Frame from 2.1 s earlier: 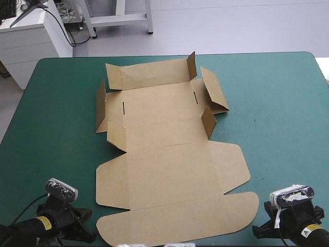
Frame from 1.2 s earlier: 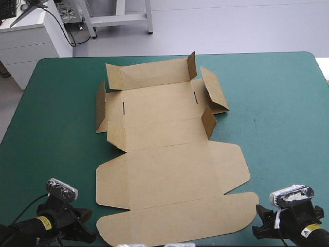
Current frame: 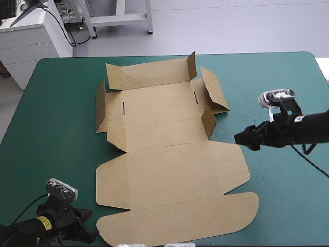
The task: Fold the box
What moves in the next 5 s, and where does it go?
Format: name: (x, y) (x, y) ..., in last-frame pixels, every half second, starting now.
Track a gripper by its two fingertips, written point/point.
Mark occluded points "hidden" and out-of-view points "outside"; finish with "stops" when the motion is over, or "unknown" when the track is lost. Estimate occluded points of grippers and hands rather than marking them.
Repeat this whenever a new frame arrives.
brown cardboard box: (170, 154) (170, 154) (170, 154) (170, 149) (170, 139) (172, 154) (173, 166) (173, 169) stops
left gripper: (90, 210)/(91, 213) (90, 210)/(91, 213) (90, 210)/(91, 213) (88, 203)/(89, 206) (83, 190)/(85, 193) stops
right gripper: (235, 137)/(253, 127) (208, 118)/(223, 113) (204, 123)/(214, 119) (202, 117)/(208, 114) (198, 100)/(200, 98) (177, 104)/(177, 101) (171, 113)/(171, 110) (175, 113)/(177, 105) (181, 108)/(187, 93) (210, 93)/(221, 79) (246, 121)/(259, 110)

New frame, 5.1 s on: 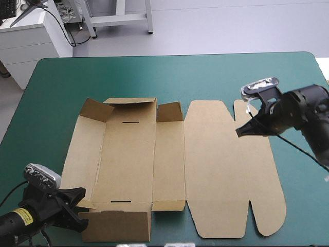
left gripper: (84, 188)/(85, 191) (94, 176)/(95, 179) (88, 144)/(89, 148) (69, 136)/(66, 141) (47, 135)/(39, 141) (47, 140)/(34, 149) (63, 150)/(46, 161) (79, 160)/(58, 173) (92, 167)/(76, 174) (88, 167)/(85, 169) (89, 160)/(87, 163)
right gripper: (250, 125)/(263, 114) (273, 172)/(281, 165) (281, 197)/(286, 195) (283, 203)/(287, 201) stops

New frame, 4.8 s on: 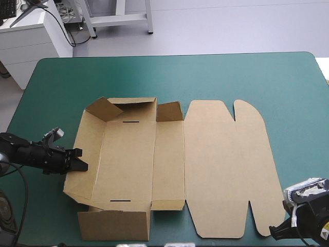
brown cardboard box: (174, 168) (175, 164) (181, 164) (186, 168) (186, 173) stops
left gripper: (88, 166)/(86, 169) (91, 148)/(89, 151) (120, 122)/(119, 124) (146, 110)/(146, 112) (158, 111)/(158, 115) (160, 116)/(160, 119) stops
right gripper: (283, 203)/(287, 201) (283, 200)/(286, 198) (293, 192)/(296, 190) (297, 189)/(300, 187) (296, 190)/(300, 189) (296, 191)/(299, 189) (271, 174)/(275, 173) (259, 121)/(262, 119) (239, 77)/(243, 75) (232, 72)/(235, 70) (232, 88)/(235, 86)

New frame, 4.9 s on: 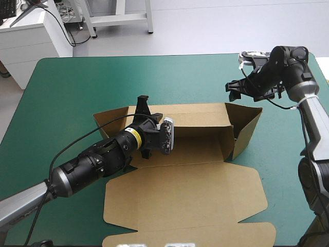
right gripper: (231, 83)/(234, 81) (234, 102)/(237, 99) (237, 121)/(239, 118) (236, 139)/(238, 137) (223, 148)/(224, 145) (217, 154)/(219, 151) (215, 155)/(216, 153) (222, 111)/(223, 108) (246, 71)/(247, 68) (246, 70)/(248, 67) (236, 80)/(238, 78)

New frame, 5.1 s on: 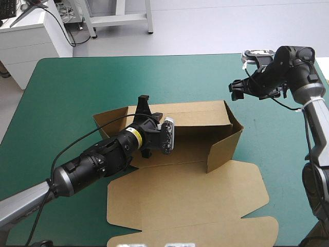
brown cardboard box: (184, 174) (184, 174) (183, 174) (183, 174) (183, 174) (182, 174) (186, 176) (194, 176) stops
left gripper: (162, 114)/(162, 117) (162, 114)/(162, 117) (162, 114)/(162, 117) (162, 114)/(162, 117) (162, 114)/(162, 117) (161, 114)/(161, 117) (168, 119)/(168, 126) (185, 140)/(184, 153) (164, 129)/(166, 141) (95, 88)/(103, 94) (63, 115)/(66, 117)
right gripper: (233, 82)/(236, 80) (233, 101)/(236, 98) (234, 121)/(237, 118) (229, 138)/(232, 136) (218, 141)/(220, 138) (214, 139)/(216, 136) (218, 132)/(221, 130) (226, 126)/(230, 125) (231, 125)/(234, 123) stops

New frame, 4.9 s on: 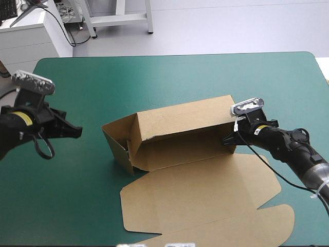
brown cardboard box: (196, 174) (190, 172) (189, 169) (188, 166) (186, 163) (184, 161) (185, 161) (186, 163) (193, 163) (208, 159) (224, 156)
left gripper: (63, 111)/(66, 114) (62, 142)/(65, 144) stops
right gripper: (231, 125)/(234, 123) (233, 124)/(236, 122) (228, 120)/(231, 119) (222, 116)/(226, 115) (218, 100)/(221, 99) (216, 91)/(220, 89) (211, 106)/(218, 104) (213, 107)/(219, 105) (222, 105)/(227, 103) (247, 99)/(252, 97) (272, 93)/(277, 90)

